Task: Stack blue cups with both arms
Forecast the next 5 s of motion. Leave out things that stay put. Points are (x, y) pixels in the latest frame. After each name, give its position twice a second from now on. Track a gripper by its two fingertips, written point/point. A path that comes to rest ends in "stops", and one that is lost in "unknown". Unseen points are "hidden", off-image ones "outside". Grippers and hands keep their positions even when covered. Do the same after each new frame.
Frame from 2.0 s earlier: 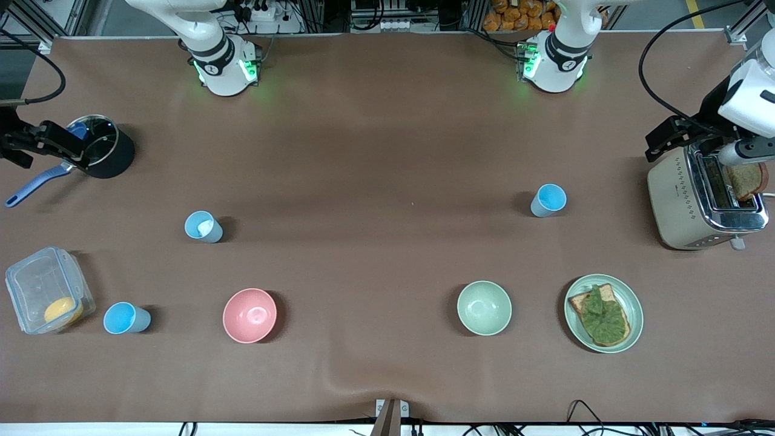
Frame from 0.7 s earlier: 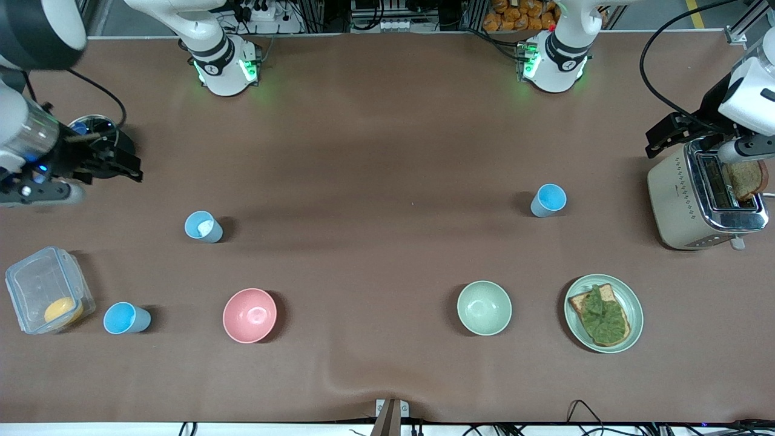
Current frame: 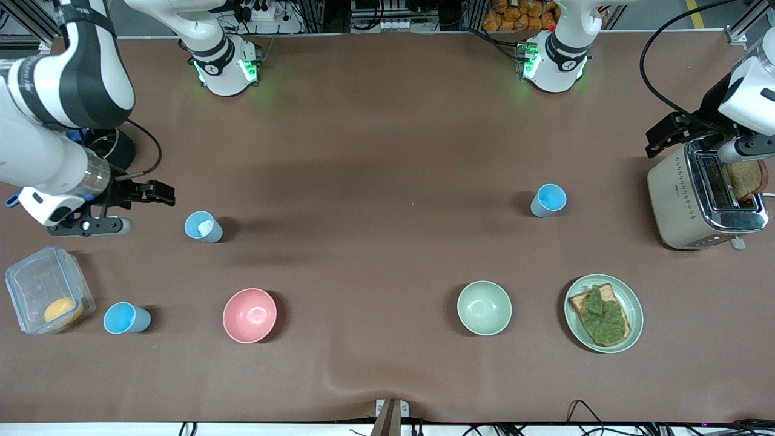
pale blue cup: (203, 226) (203, 226) (204, 228) (206, 229) (205, 234) hidden hidden hidden hidden (379, 217) (379, 217)
robot's left gripper: (651, 154)/(700, 147) (651, 154)/(700, 147) (651, 154)/(700, 147) (650, 154)/(700, 147) (648, 153)/(698, 147) (649, 153)/(699, 147) (651, 153)/(701, 147) (651, 153)/(701, 147) (650, 153)/(700, 147) (632, 149)/(683, 146) (615, 149)/(666, 148)
robot's right gripper: (131, 204)/(171, 202) (160, 221)/(197, 218) (186, 222)/(218, 220) (206, 227)/(225, 225) (210, 231)/(212, 231) (253, 235)/(255, 235) (349, 222)/(350, 222) (387, 214)/(388, 214) (378, 218)/(394, 217) (343, 216)/(380, 216) (250, 241)/(291, 238)

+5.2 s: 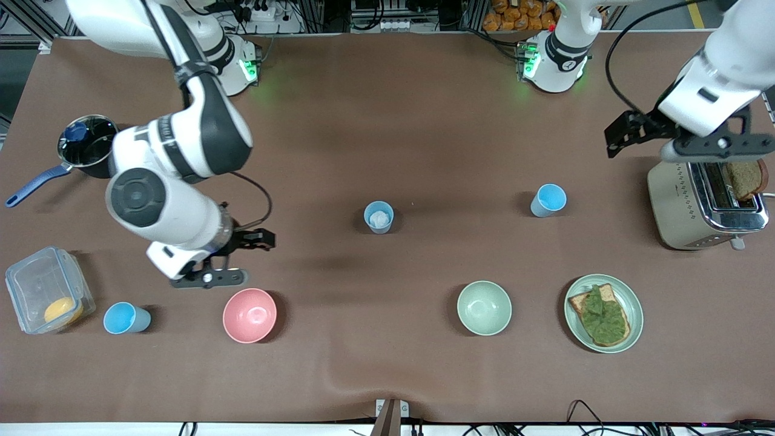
bright blue cup: (549, 200) (549, 200) (549, 200) (549, 200) hidden hidden hidden hidden hidden (461, 194) (428, 186)
robot's left gripper: (609, 155)/(660, 154) (559, 175)/(607, 180) (548, 201)/(591, 205) (527, 211)/(564, 212) (519, 202)/(554, 201) (517, 198)/(549, 197) (522, 196)/(539, 195) (532, 196)/(533, 196) (521, 202)/(523, 203) (467, 183)/(469, 184) (416, 170)/(417, 170)
robot's right gripper: (224, 248)/(265, 246) (135, 239)/(180, 240) (47, 210)/(94, 213) (41, 208)/(89, 211) (41, 211)/(90, 214) (43, 209)/(91, 212) (22, 185)/(72, 189) (26, 184)/(75, 188) stops

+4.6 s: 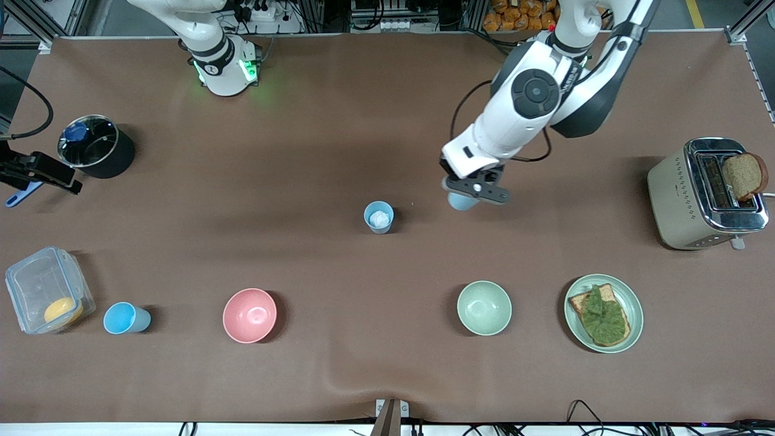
bright blue cup: (461, 194) (417, 183) (402, 186) (389, 195) (380, 204) (378, 209) stops
robot's left gripper: (455, 180)/(457, 180) (407, 168)/(408, 168) (391, 169)/(392, 169) (380, 183)/(381, 183) (371, 191)/(372, 191) (367, 193)/(368, 193) (368, 196)/(369, 196) (370, 196)/(372, 196) (374, 202)/(387, 204) (392, 199)/(424, 201) (515, 197)/(555, 193)
robot's right gripper: (29, 185)/(77, 189) (30, 185)/(78, 189) (31, 185)/(79, 189) (33, 187)/(81, 190) (36, 187)/(82, 190) (36, 178)/(83, 181) (22, 172)/(74, 176) (25, 173)/(77, 176) (23, 171)/(75, 173) stops

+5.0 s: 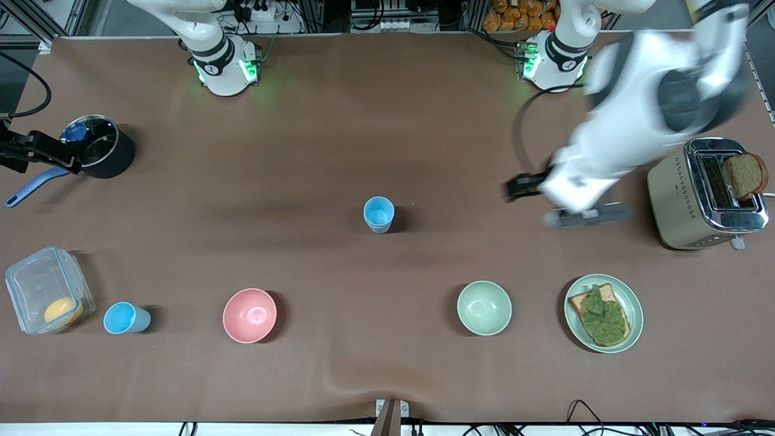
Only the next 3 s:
robot's left gripper: (507, 198)/(547, 195) (623, 159)/(670, 157) (640, 151)/(692, 149) (648, 152)/(701, 149) (670, 151)/(725, 146) (668, 156)/(722, 151) (667, 157)/(722, 152)
robot's right gripper: (28, 168)/(78, 169) (29, 168)/(78, 169) (24, 167)/(73, 169) (22, 166)/(71, 169) (12, 167)/(62, 170) stops

